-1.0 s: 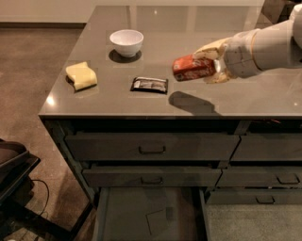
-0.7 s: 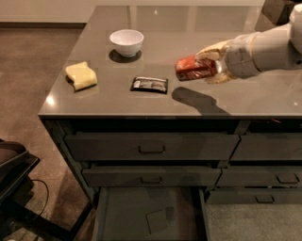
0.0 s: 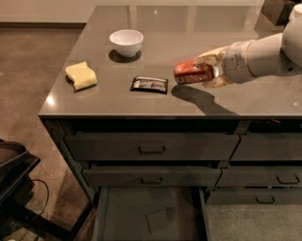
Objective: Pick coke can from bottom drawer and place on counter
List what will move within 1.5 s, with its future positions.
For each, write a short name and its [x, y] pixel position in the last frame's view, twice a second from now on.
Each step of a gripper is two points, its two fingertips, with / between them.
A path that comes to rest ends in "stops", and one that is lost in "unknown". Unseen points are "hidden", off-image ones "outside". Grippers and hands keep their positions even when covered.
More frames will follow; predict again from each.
red coke can: [194, 72] [194, 73] [194, 76] [210, 74]
robot gripper: [193, 62]/[202, 84] [193, 62]/[202, 85] [193, 64]/[204, 88] [192, 45]/[214, 99]

